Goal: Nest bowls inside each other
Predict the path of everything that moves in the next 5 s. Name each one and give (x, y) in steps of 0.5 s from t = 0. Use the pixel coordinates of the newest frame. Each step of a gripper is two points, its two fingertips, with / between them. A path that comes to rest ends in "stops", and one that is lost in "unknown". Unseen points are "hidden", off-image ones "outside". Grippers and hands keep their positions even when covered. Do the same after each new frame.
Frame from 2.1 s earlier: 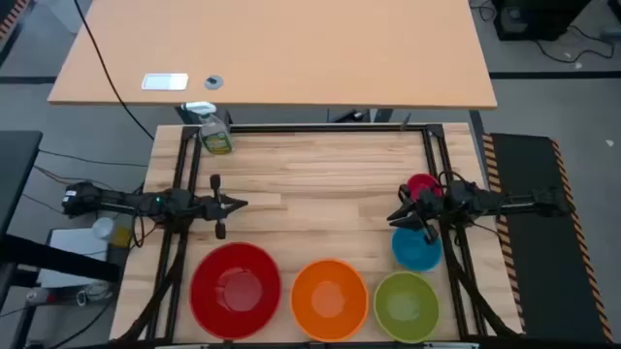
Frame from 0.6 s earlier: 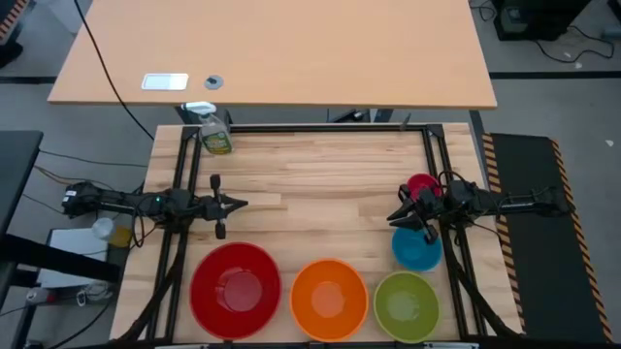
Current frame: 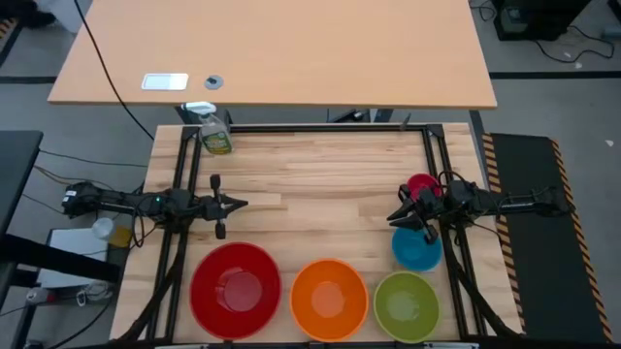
orange bowl: (329, 300) (329, 300) (329, 300) (329, 300) (329, 300) (329, 300) (330, 298) (331, 294) (331, 283) (314, 255) (259, 268)
robot's left gripper: (248, 204)/(248, 204) (248, 204)/(248, 204) (244, 200)/(244, 200) (230, 178)/(230, 178) (225, 164)/(225, 164) (229, 175)/(229, 180) (233, 187)/(231, 194) (233, 191)/(229, 198) (233, 190)/(229, 198) (232, 186)/(226, 193) (227, 177)/(218, 185)
robot's right gripper: (390, 223)/(387, 219) (390, 223)/(387, 219) (394, 207)/(392, 202) (401, 166)/(400, 163) (353, 208)/(351, 204) (322, 239)/(323, 235) (333, 265)/(333, 251) (335, 270)/(337, 261) (337, 250)/(337, 249) (332, 222)/(332, 221) (277, 241)/(278, 240)

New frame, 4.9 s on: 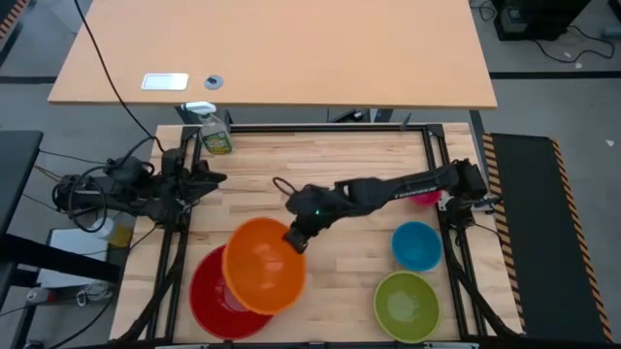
orange bowl: (264, 266) (240, 277) (238, 295) stops
green bowl: (407, 306) (407, 306) (407, 306) (407, 306) (407, 306) (407, 306) (407, 307) (381, 288) (339, 256) (303, 229) (295, 223)
robot's left gripper: (227, 177)/(218, 185) (222, 173)/(213, 183) (224, 180)/(216, 191) (226, 185)/(218, 196) (228, 192)/(223, 202) (231, 193)/(226, 202) (233, 185)/(231, 194) (243, 190)/(244, 199) (264, 200)/(268, 211) (276, 200)/(283, 212) (275, 201)/(280, 208)
robot's right gripper: (284, 239)/(284, 238) (260, 251)/(261, 250) (256, 264)/(258, 261) (257, 259)/(264, 250) (332, 270)/(333, 256) (376, 279)/(371, 266) (397, 284)/(390, 273) (373, 280)/(373, 279) (340, 239)/(342, 238) (324, 214)/(326, 214) (318, 211)/(320, 210)

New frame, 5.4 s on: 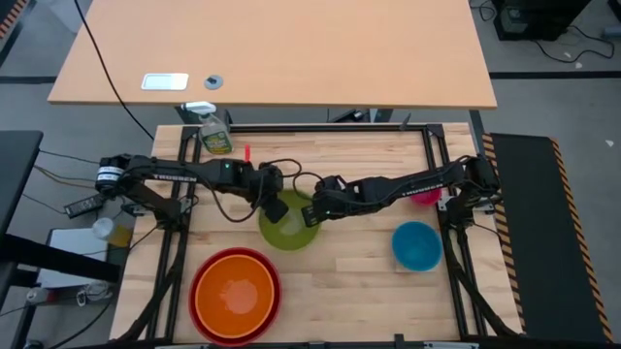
green bowl: (289, 219) (268, 232) (213, 279) (226, 287) (234, 292) stops
blue bowl: (416, 246) (416, 246) (416, 246) (416, 246) (416, 246) (416, 246) (416, 245) (416, 241) (416, 239) (417, 240) (385, 247)
robot's left gripper: (276, 199)/(276, 200) (261, 208)/(261, 209) (227, 248)/(227, 249) (240, 264)/(238, 271) (239, 254)/(233, 272) (244, 240)/(241, 256) (247, 217)/(251, 228) (248, 218)/(250, 229) (246, 225)/(247, 237) (245, 228)/(246, 240) (262, 219)/(265, 230)
robot's right gripper: (313, 209)/(318, 207) (319, 194)/(330, 187) (326, 201)/(337, 193) (325, 214)/(335, 206) (356, 225)/(362, 214) (383, 224)/(384, 209) (411, 236)/(409, 223) (404, 236)/(404, 226) (399, 236)/(397, 226) (408, 230)/(403, 220) (395, 234)/(395, 232)

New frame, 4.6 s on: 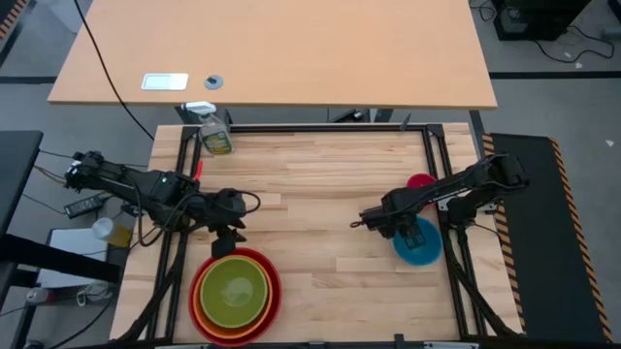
blue bowl: (417, 240) (376, 249) (335, 223) (324, 216) (320, 215) (309, 220) (274, 234) (259, 258) (244, 282) (235, 296) (235, 296)
robot's left gripper: (245, 228)/(246, 240) (271, 218)/(275, 228) (295, 211)/(304, 223) (300, 199)/(311, 211) (307, 200)/(308, 202) (304, 205)/(304, 206) (264, 222)/(264, 222) (234, 262)/(234, 263) (247, 253)/(240, 272) (251, 245)/(250, 261) (282, 232)/(284, 245)
robot's right gripper: (408, 230)/(404, 221) (387, 232)/(387, 231) (353, 213)/(354, 212) (343, 211)/(344, 211) (340, 207)/(342, 207) (330, 208)/(340, 205) (332, 195)/(344, 190) (332, 193)/(344, 189) (326, 196)/(338, 193) (349, 205)/(363, 199) (397, 197)/(412, 189)

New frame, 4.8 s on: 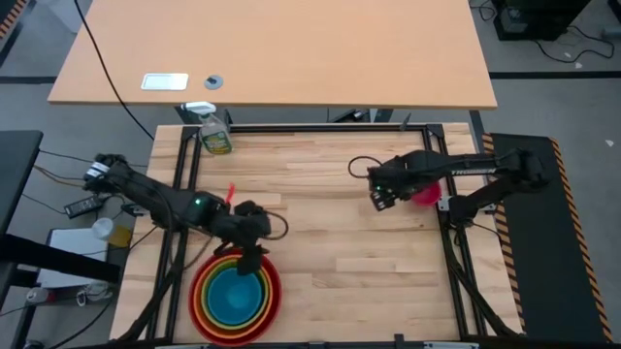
small pink bowl: (423, 190) (423, 190) (419, 192) (407, 199) (394, 207) (394, 207) (393, 209) (362, 203) (330, 193) (314, 189) (312, 191)
robot's left gripper: (267, 237)/(268, 251) (289, 226)/(292, 238) (285, 228)/(287, 240) (275, 226)/(276, 239) (277, 223)/(279, 235) (277, 223)/(279, 235) (283, 221)/(285, 232) (283, 209)/(289, 218) (290, 186)/(301, 192) (297, 184)/(310, 191) (300, 188)/(308, 193)
robot's right gripper: (386, 200)/(402, 193) (406, 199)/(417, 191) (404, 207)/(408, 202) (380, 218)/(383, 214) (392, 197)/(398, 186) (402, 197)/(407, 189) (400, 203)/(404, 198) (383, 201)/(384, 200) (337, 189)/(339, 189) (325, 187)/(327, 187) (324, 189)/(326, 189)

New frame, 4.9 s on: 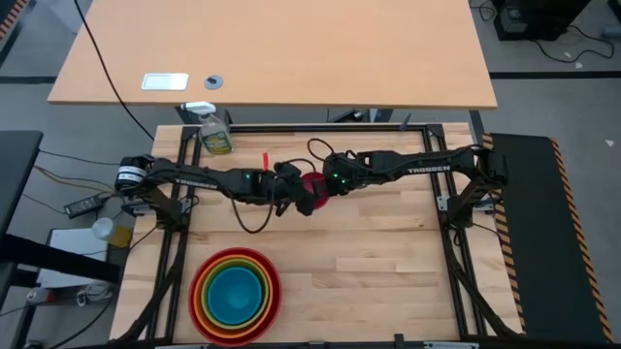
small pink bowl: (312, 190) (308, 194) (304, 198) (247, 251) (217, 292) (220, 300) (229, 301) (236, 300) (237, 296) stops
robot's left gripper: (300, 187)/(310, 193) (302, 190)/(304, 191) (295, 194)/(296, 195) (251, 242)/(251, 243) (226, 277)/(225, 280) (244, 294)/(242, 296) (249, 289)/(248, 291) (244, 284)/(241, 293) (240, 277)/(234, 294) (245, 265)/(239, 279) (263, 230)/(261, 240)
robot's right gripper: (324, 189)/(326, 189) (322, 191)/(327, 190) (317, 190)/(330, 186) (333, 185)/(345, 179) (327, 194)/(340, 189) (323, 202)/(335, 196) (320, 206)/(331, 200) (320, 211)/(330, 203) (320, 212)/(329, 204) (322, 204)/(331, 195) (333, 186)/(340, 174)

